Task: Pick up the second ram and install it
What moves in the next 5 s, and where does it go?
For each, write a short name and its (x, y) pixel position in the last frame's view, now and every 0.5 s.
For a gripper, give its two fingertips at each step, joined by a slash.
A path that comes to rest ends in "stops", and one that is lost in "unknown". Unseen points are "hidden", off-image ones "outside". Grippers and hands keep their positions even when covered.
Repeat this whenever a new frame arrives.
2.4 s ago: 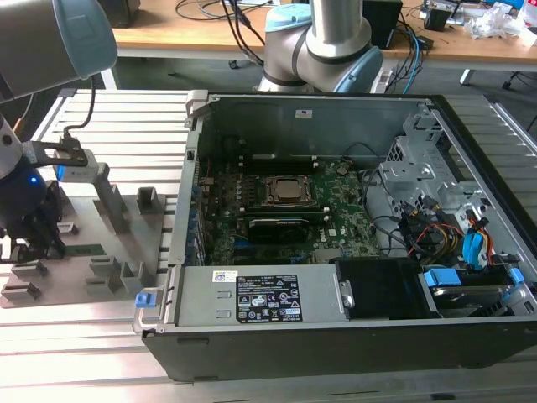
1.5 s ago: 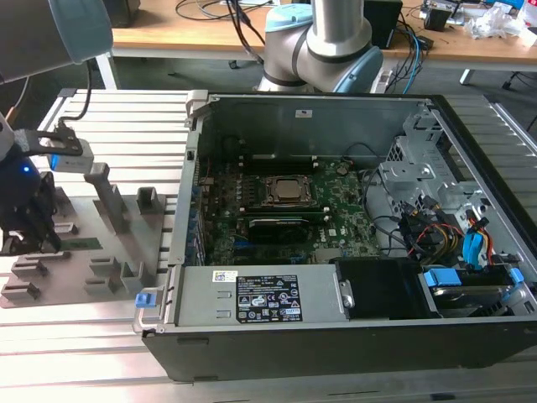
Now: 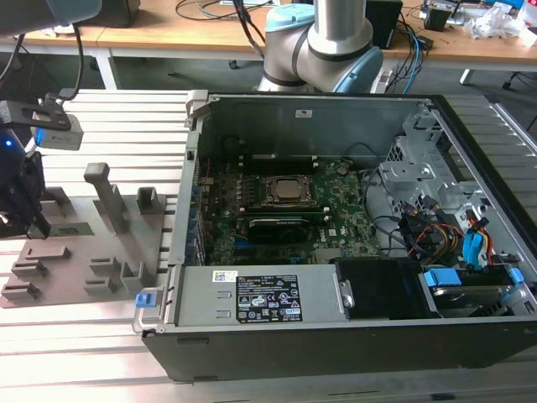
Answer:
green RAM stick: (37, 230) (34, 227) (32, 223) (28, 216) (24, 210) (20, 203) (16, 195) (11, 184) (8, 172) (6, 160) (5, 146)
robot gripper: (37, 235)/(40, 228) (34, 231)/(37, 224) (30, 228)/(34, 220) (25, 221)/(29, 213) (20, 214)/(24, 207) (15, 208)/(19, 200) (9, 200)/(13, 193) (1, 189)/(5, 181) outside outside outside

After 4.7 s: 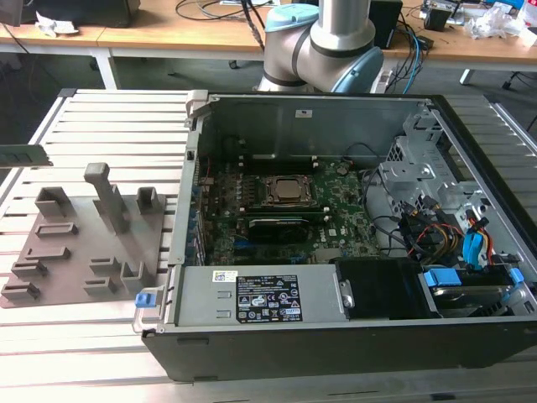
green RAM stick: (6, 156) (4, 139) (3, 130) (3, 125) (25, 131) (48, 137) (71, 144) (109, 149) (156, 154) (196, 157) (225, 158)
robot gripper: outside outside outside outside outside outside (83, 153)/(86, 144) (111, 156)/(114, 146) (158, 160)/(160, 151) (198, 163)/(200, 154) (228, 164)/(229, 155)

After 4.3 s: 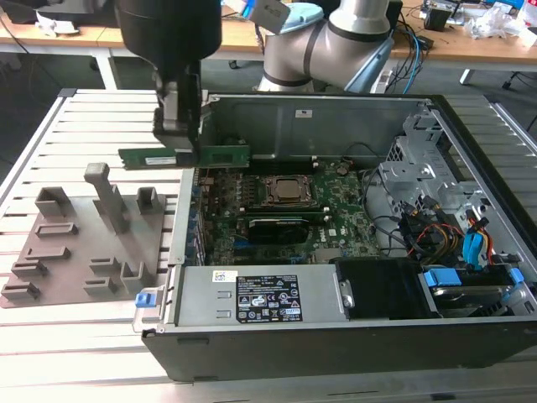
green RAM stick: (185, 157) (213, 158) (242, 159) (270, 160) (299, 161) (313, 162) (318, 163) (322, 164) stops
robot gripper: (186, 163)/(188, 154) (216, 163)/(217, 154) (246, 164)/(247, 155) (276, 165)/(276, 156) (306, 165)/(305, 157) (321, 166)/(320, 158) (326, 167)/(325, 158) (331, 168)/(330, 159) (336, 170)/(335, 162) stops

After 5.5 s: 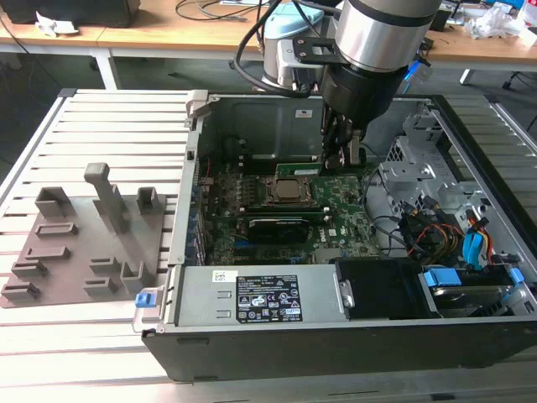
green RAM stick: (322, 169) (322, 169) (322, 169) (321, 171) (319, 177) (318, 184) (317, 188) (316, 192) (315, 195) (312, 197) (303, 197)
robot gripper: (331, 172)/(330, 165) (331, 172)/(330, 165) (331, 172)/(330, 165) (330, 174)/(329, 167) (328, 180)/(327, 173) (326, 187)/(325, 180) (324, 191)/(323, 185) (323, 194)/(323, 188) (322, 197)/(321, 192) (319, 200)/(319, 194) (309, 199)/(309, 193)

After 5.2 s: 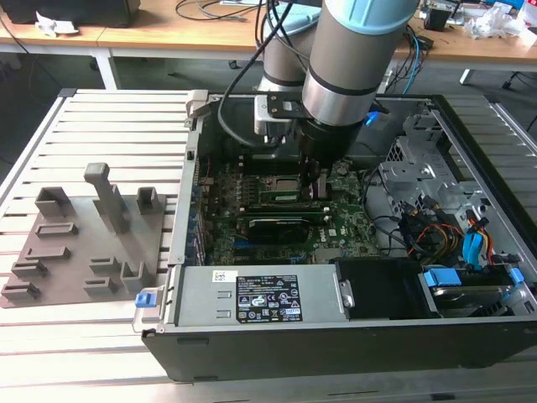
green RAM stick: (299, 196) (297, 192) (296, 190) (295, 190) (293, 192) (291, 196) (288, 201) (287, 204) stops
robot gripper: (305, 199)/(305, 193) (303, 195)/(302, 189) (302, 192)/(301, 186) (300, 192)/(300, 186) (298, 194)/(298, 188) (295, 198)/(295, 192) (292, 202)/(292, 196) (290, 205)/(290, 199) (289, 206)/(289, 200) stops

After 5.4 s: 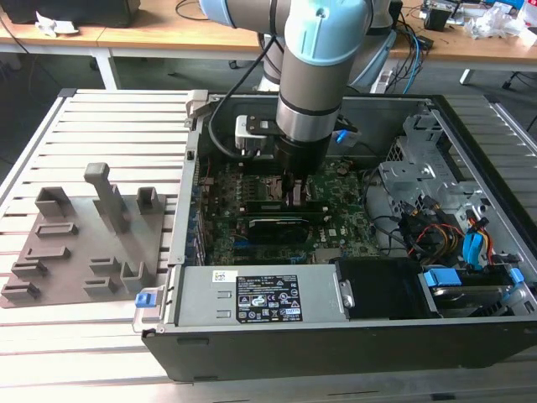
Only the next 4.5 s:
robot gripper: (285, 208)/(285, 202) (286, 208)/(286, 202) (287, 208)/(287, 202) (288, 208)/(288, 202) (288, 208)/(288, 202) (288, 208)/(288, 202) (287, 209)/(287, 202) (288, 211)/(288, 201) (289, 205)/(289, 193) (290, 196)/(289, 184)

